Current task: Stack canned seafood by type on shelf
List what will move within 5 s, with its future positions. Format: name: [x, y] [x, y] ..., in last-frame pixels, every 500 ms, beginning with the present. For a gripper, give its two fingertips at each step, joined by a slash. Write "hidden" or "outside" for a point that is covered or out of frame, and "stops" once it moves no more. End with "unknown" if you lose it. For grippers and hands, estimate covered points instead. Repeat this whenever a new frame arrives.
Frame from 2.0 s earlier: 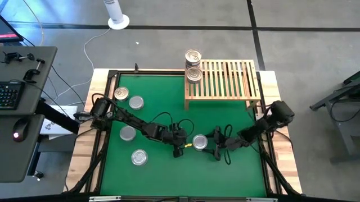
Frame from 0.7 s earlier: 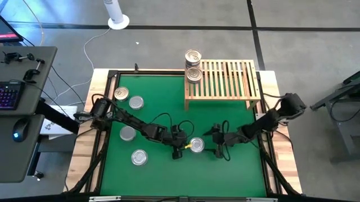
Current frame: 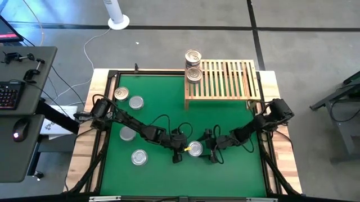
silver can: [195, 149] [194, 149] [194, 148] [193, 145] [192, 145] [191, 144] [191, 144] [193, 141] [194, 140] [196, 140] [198, 137]
robot's left gripper: [189, 146]/[189, 146] [188, 145]/[188, 145] [187, 141]/[187, 141] [182, 138]/[182, 138] [176, 138]/[176, 138] [178, 146]/[178, 146] [182, 147]/[182, 147] [184, 145]/[184, 145] [189, 144]/[189, 144] [191, 144]/[191, 144] [178, 141]/[178, 141]
robot's right gripper: [196, 154]/[194, 140] [193, 155]/[192, 141] [196, 154]/[195, 142] [202, 148]/[202, 137] [199, 147]/[198, 133] [197, 150]/[195, 136] [193, 152]/[192, 137] [197, 149]/[197, 135] [192, 148]/[193, 135] [191, 146]/[192, 133] [198, 146]/[199, 134]

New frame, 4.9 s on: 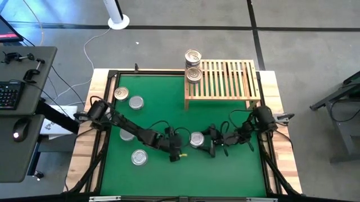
silver can: [197, 140] [202, 128] [219, 98] [230, 77] [232, 71] [234, 65] [235, 66] [235, 68] [236, 68] [238, 69] [240, 69]
robot's left gripper: [181, 143]/[181, 143] [177, 138]/[177, 138] [178, 134]/[178, 134] [182, 135]/[182, 135] stops
robot's right gripper: [196, 147]/[197, 134] [200, 142]/[202, 128] [217, 98]/[227, 88] [235, 69]/[249, 66] [230, 67]/[243, 64] [228, 69]/[240, 65] [231, 70]/[243, 65] [231, 72]/[244, 67] [231, 74]/[243, 68] [233, 77]/[245, 72] [236, 75]/[248, 70]

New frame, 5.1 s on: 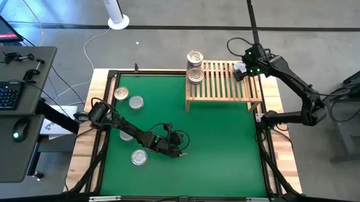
silver can: [139, 158] [139, 158] [139, 158] [139, 158] [139, 158] [139, 158] [139, 158] [139, 158] [139, 158] [148, 157] [166, 154]
robot's left gripper: [183, 135]/[183, 135] [183, 135]/[183, 135] [183, 135]/[183, 135] [183, 136]/[183, 136] [183, 136]/[183, 136] [184, 136]/[184, 136] [183, 136]/[183, 136] [184, 138]/[184, 138] [154, 148]/[154, 148] [136, 159]/[136, 159] [176, 153]/[176, 153]
robot's right gripper: [236, 75]/[249, 69] [236, 77]/[247, 72] [235, 74]/[245, 70] [240, 68]/[250, 64] [228, 71]/[237, 66] [230, 68]/[239, 65] [227, 72]/[235, 66] [211, 118]/[214, 107] [199, 144]/[200, 132] [188, 147]/[190, 135] [193, 153]/[194, 141]

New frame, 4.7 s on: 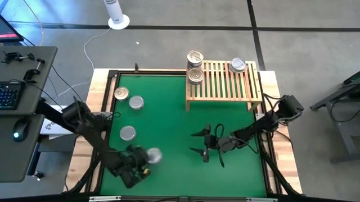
silver can: [154, 156] [174, 152] [186, 150] [187, 151] [187, 151] [187, 152] [187, 152] [187, 152] [187, 151] [191, 150] [197, 144]
robot's left gripper: [148, 158]/[148, 158] [188, 147]/[188, 147] [180, 149]/[180, 149] [179, 150]/[179, 150] [180, 150]/[180, 150] [180, 151]/[180, 151] [180, 151]/[180, 151] [182, 149]/[182, 149] [182, 147]/[182, 147] [180, 144]/[180, 144] [177, 144]/[177, 144]
robot's right gripper: [189, 148]/[190, 136] [198, 158]/[198, 146] [201, 156]/[201, 145] [195, 159]/[195, 144] [195, 158]/[195, 144] [190, 160]/[191, 145] [186, 159]/[187, 144] [186, 158]/[186, 144] [186, 159]/[186, 145] [192, 157]/[191, 144] [197, 151]/[198, 138]

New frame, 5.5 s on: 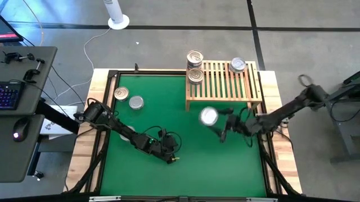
silver can: [209, 117] [235, 70] [238, 63] [240, 59] [239, 61] stops
robot's right gripper: [207, 123]/[212, 110] [229, 75]/[241, 67] [235, 60]/[247, 56] [235, 63]/[247, 59] [234, 64]/[246, 60] [234, 66]/[245, 62] [233, 65]/[244, 61] [233, 66]/[245, 61] stops

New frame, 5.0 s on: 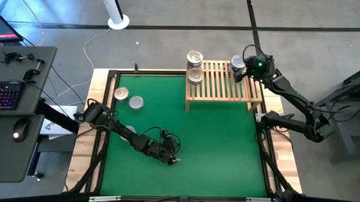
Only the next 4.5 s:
robot's right gripper: [233, 68]/[244, 62] [234, 70]/[246, 64] [236, 70]/[247, 63] [238, 69]/[251, 62] [231, 84]/[240, 75] [219, 76]/[228, 66] [222, 65]/[224, 63] [225, 65]/[225, 65] [230, 67]/[230, 67] [235, 67]/[235, 67]

